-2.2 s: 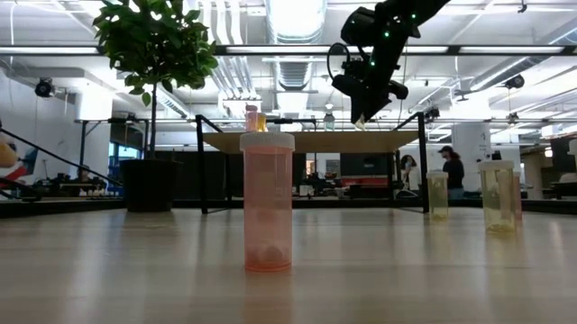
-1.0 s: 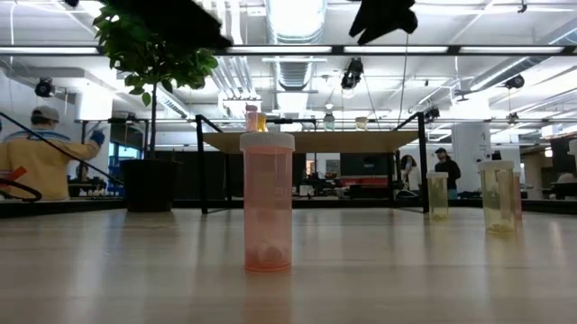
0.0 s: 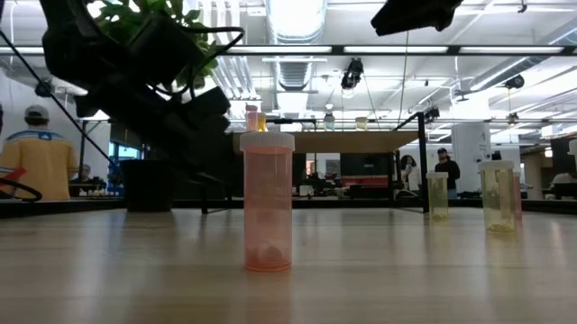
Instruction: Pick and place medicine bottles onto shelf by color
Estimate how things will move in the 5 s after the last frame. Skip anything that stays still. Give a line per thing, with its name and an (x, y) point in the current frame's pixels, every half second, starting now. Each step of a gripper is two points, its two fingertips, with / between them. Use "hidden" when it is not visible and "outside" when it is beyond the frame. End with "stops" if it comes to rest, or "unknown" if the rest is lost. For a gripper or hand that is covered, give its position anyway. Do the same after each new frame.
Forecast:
amber pill bottle: hidden hidden hidden hidden hidden (286, 69) (288, 84) (291, 102) (292, 113) stops
robot's left gripper: (241, 190)/(256, 188) (255, 186)/(276, 183) (258, 185)/(274, 183) (262, 181)/(274, 178) (278, 139)/(289, 132) (282, 62)/(295, 56) (287, 72)/(300, 70) (290, 103)/(304, 102) (288, 102)/(303, 101) (286, 97)/(303, 96) (281, 44)/(297, 39)
robot's right gripper: (371, 35)/(375, 42) (378, 33)/(381, 40) (378, 34)/(381, 40) (379, 34)/(382, 41) (379, 35)/(382, 42) (379, 36)/(382, 42) (379, 36)/(382, 42) (380, 37)/(383, 43) (380, 38)/(383, 44) (380, 38)/(383, 44) (394, 21)/(391, 35)

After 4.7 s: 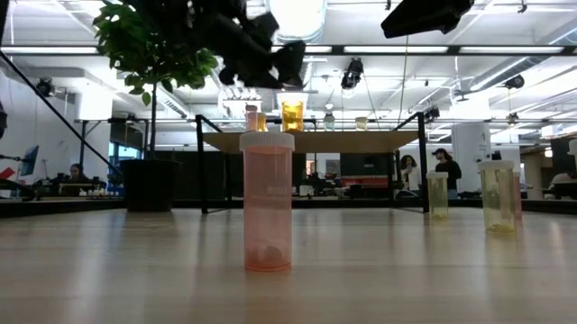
pale yellow pill bottle: (438, 196) (438, 196) (438, 196) (438, 196) (438, 196) (438, 196) (430, 184) (394, 126) (355, 74) (345, 95) (335, 115)
robot's left gripper: (283, 84)/(300, 81) (285, 2)/outside outside outside outside outside outside outside outside outside outside
robot's right gripper: (382, 38)/(384, 44) (398, 28)/(396, 45) (416, 112)/(410, 116) (435, 164)/(435, 161) (439, 183)/(439, 180) (436, 192)/(436, 188) (436, 191)/(436, 189) (391, 105)/(394, 109) (345, 59)/(350, 63) (328, 103)/(334, 105) (329, 114)/(335, 115)

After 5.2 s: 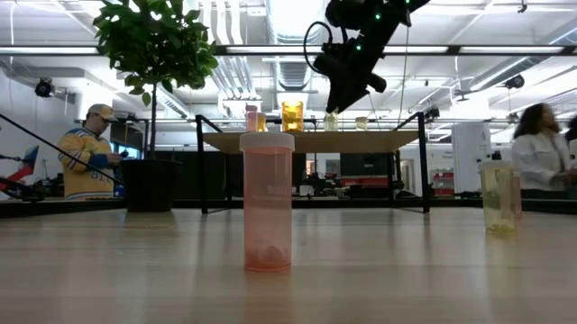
pink pill bottle: (511, 197) (511, 197) (511, 197) (511, 197) (511, 197) (511, 197) (511, 197) (511, 197) (499, 179) (439, 91) (403, 77)
robot's right gripper: (330, 117)/(336, 118) (330, 121)/(337, 122) (327, 120)/(338, 121) (340, 89)/(351, 92) (390, 74)/(404, 80) (478, 125)/(497, 127) (504, 179)/(526, 179) (501, 191)/(520, 190) (507, 191)/(517, 191) (445, 85)/(452, 95) (399, 70)/(404, 74)

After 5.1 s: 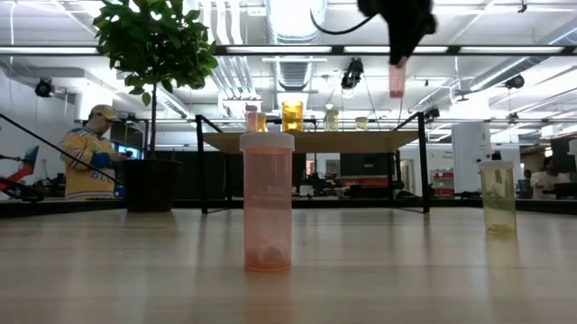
pink pill bottle: (398, 77) (364, 102) (368, 115) (367, 122) stops
robot's right gripper: (393, 76)/(396, 78) (363, 100)/(365, 101) (363, 115)/(366, 115) (366, 122)/(369, 122) (364, 120)/(368, 120) (363, 106)/(368, 106) (361, 56)/(364, 61) (430, 50)/(422, 63) (494, 131)/(476, 138) (535, 179)/(494, 181) (509, 190)/(477, 191)

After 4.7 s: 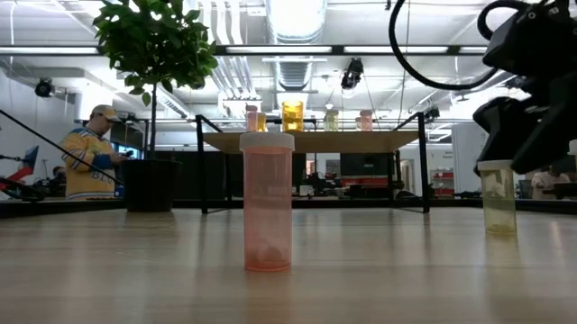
robot's right gripper: (516, 185)/(481, 187) (506, 190)/(479, 190) (500, 186)/(481, 187) (403, 91)/(401, 100) (449, 115)/(438, 126) (528, 178)/(491, 184) (516, 168)/(483, 176) (511, 168)/(480, 175) (509, 166)/(479, 173) (518, 200)/(485, 201) (500, 200)/(480, 200)

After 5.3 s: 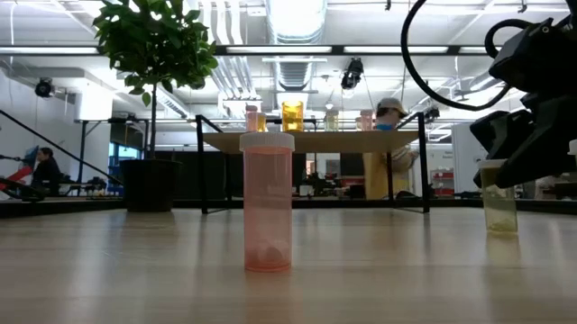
pale yellow pill bottle: (499, 196) (410, 134) (340, 86) (338, 98) (337, 111) (337, 118) stops
robot's left gripper: outside outside outside outside outside outside outside outside (181, 80)/(186, 49) outside outside
robot's right gripper: (497, 199)/(482, 199) (381, 98)/(382, 105) (324, 92)/(331, 96) (325, 115)/(332, 116) (328, 116)/(336, 117) (326, 117)/(340, 119) (321, 85)/(334, 88) (340, 34)/(346, 42) (360, 31)/(356, 37) (375, 11)/(370, 19) (374, 11)/(369, 20)

